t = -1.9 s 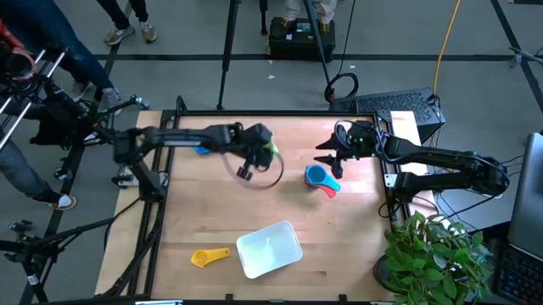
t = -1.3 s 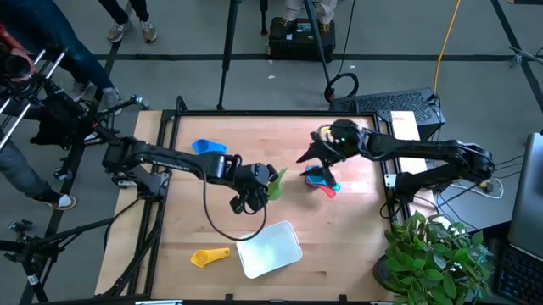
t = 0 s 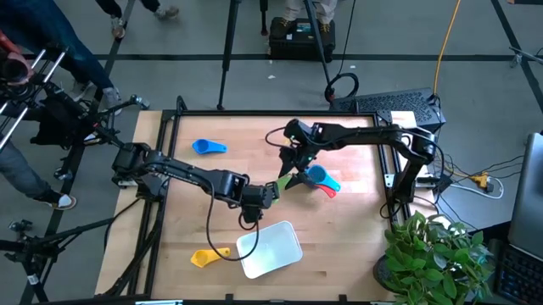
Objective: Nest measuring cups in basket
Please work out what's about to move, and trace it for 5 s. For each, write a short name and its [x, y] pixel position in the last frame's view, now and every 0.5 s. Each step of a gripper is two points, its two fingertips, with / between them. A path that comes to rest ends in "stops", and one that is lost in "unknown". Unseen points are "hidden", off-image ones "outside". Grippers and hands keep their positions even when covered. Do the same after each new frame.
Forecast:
robot's right gripper: [284, 188]/[279, 178] [282, 186]/[280, 181] [283, 187]/[280, 182] [283, 189]/[278, 180] [283, 188]/[280, 183] [283, 187]/[280, 181] [283, 186]/[280, 182] [284, 187]/[281, 181] [283, 182]/[279, 175] [277, 180]/[276, 176] [277, 170]/[277, 170]

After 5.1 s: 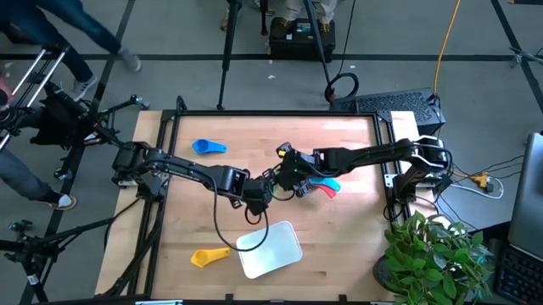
green measuring cup: [273, 178] [300, 152] [321, 158] [322, 170] [321, 172] stops
blue measuring cup: [208, 147] [208, 147] [208, 147] [208, 147] hidden hidden hidden hidden [208, 147] [210, 145] [222, 143]
robot's left gripper: [266, 189]/[262, 191] [269, 179]/[265, 184] [272, 171]/[269, 176] [274, 170]/[271, 175] [274, 169]/[272, 175] [274, 169]/[272, 175] [250, 151]/[249, 157] [210, 144]/[211, 149] [204, 149]/[205, 154] [204, 149]/[205, 154] [209, 148]/[209, 148]
robot's right gripper: [278, 167]/[278, 167] [310, 146]/[310, 146] [331, 153]/[331, 152] [333, 165]/[333, 165] [331, 172]/[331, 171] [332, 177]/[332, 169] [331, 172]/[332, 163] [327, 174]/[328, 165] [327, 173]/[328, 164] [327, 171]/[328, 162] [324, 168]/[326, 159]

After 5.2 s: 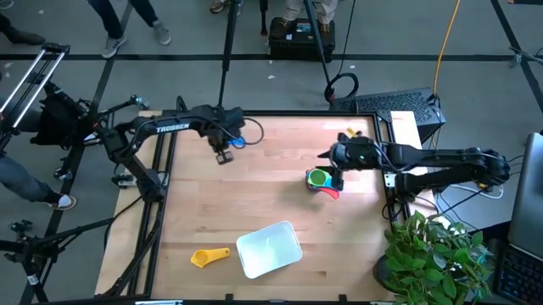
blue measuring cup: [230, 141] [255, 142] [273, 151] [275, 152] [276, 153] [279, 152] [283, 151] [286, 149] [311, 164] [323, 176] [322, 182]
robot's left gripper: [222, 147]/[222, 147] [245, 150]/[246, 150] [262, 157]/[262, 158] [265, 159]/[265, 159] [267, 161]/[267, 162] [267, 161]/[267, 162] [263, 159]/[265, 166] [257, 151]/[260, 159] [261, 155]/[262, 163] [264, 166]/[265, 175] [250, 173]/[252, 181]
robot's right gripper: [317, 166]/[318, 156] [288, 154]/[291, 138] [280, 156]/[283, 141] [278, 155]/[281, 139] [278, 155]/[280, 144] [279, 152]/[280, 146] [280, 153]/[281, 146] [292, 152]/[293, 145] [326, 170]/[326, 164] [334, 180]/[335, 174] [333, 187]/[334, 178]

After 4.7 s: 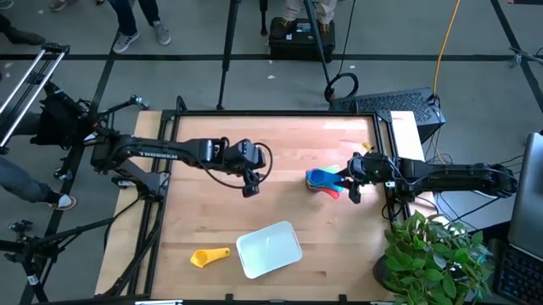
yellow measuring cup: [209, 257] [209, 257] [209, 257] [209, 257] [209, 257] [211, 254] [211, 251] [210, 242] [213, 214] [226, 185] [228, 181]
robot's left gripper: [263, 167]/[265, 175] [243, 180]/[244, 189] [216, 227]/[216, 236] [201, 248]/[202, 256] [200, 247]/[201, 255] [201, 251]/[201, 253] [200, 249]/[201, 253] [202, 253]/[202, 253] [203, 214]/[203, 215] [217, 187]/[217, 187] [218, 182]/[218, 183]
robot's right gripper: [334, 182]/[335, 176] [333, 188]/[334, 177] [330, 185]/[331, 173] [329, 184]/[330, 172] [329, 183]/[330, 171] [329, 183]/[330, 170] [329, 183]/[330, 170] [329, 183]/[331, 170] [335, 189]/[336, 178] [333, 193]/[335, 182] [325, 190]/[326, 183]

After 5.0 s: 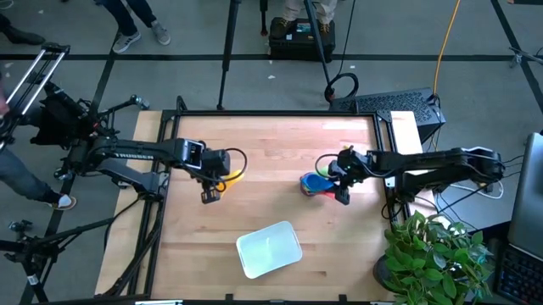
green measuring cup: [316, 177] [304, 174] [302, 178] stops
blue measuring cup: [318, 182] [305, 179] stops
yellow measuring cup: [228, 181] [232, 178] [240, 174] [252, 174] [267, 176] [274, 178] [275, 179] [275, 179] [275, 179] [275, 179] [281, 178]
teal measuring cup: [317, 183] [304, 180] stops
red measuring cup: [317, 186] [304, 183] stops
robot's left gripper: [218, 182]/[218, 183] [224, 178]/[224, 179] [234, 174]/[234, 175] [245, 172]/[245, 172] [254, 177]/[254, 177] [260, 178]/[260, 178] [263, 178]/[263, 178] [263, 179]/[263, 179] [263, 175]/[263, 179] [263, 176]/[263, 178] [260, 172]/[260, 175]
robot's right gripper: [325, 190]/[326, 183] [312, 184]/[312, 177] [314, 187]/[314, 179] [314, 188]/[315, 177] [298, 175]/[297, 162] [282, 180]/[281, 167] [280, 181]/[278, 169] [280, 180]/[279, 173] [280, 179]/[279, 173] [282, 180]/[280, 174] [287, 179]/[286, 173]

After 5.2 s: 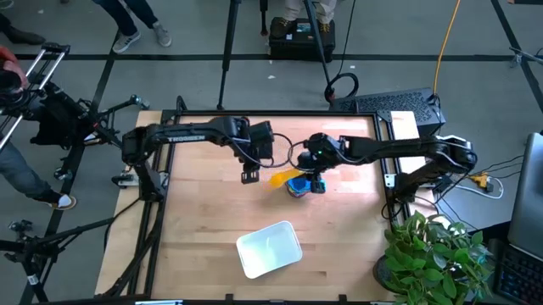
yellow measuring cup: [285, 177] [306, 177] [306, 179] [305, 181] [305, 181] [305, 181] [305, 180] [304, 178] [303, 177] stops
robot's left gripper: [258, 167]/[258, 170] [262, 161]/[262, 164] [268, 161]/[268, 164] [283, 158]/[284, 160] [297, 155]/[297, 156] [302, 164]/[302, 164] [303, 171]/[303, 171] [297, 164]/[297, 164] [299, 167]/[299, 167] [300, 168]/[301, 169] [289, 161]/[290, 161]
robot's right gripper: [295, 177]/[294, 171] [319, 178]/[319, 172] [317, 182]/[317, 174] [322, 186]/[321, 174] [321, 196]/[321, 195] [315, 197]/[315, 197] [311, 191]/[311, 191] [312, 191]/[312, 191] [312, 187]/[312, 186] stops

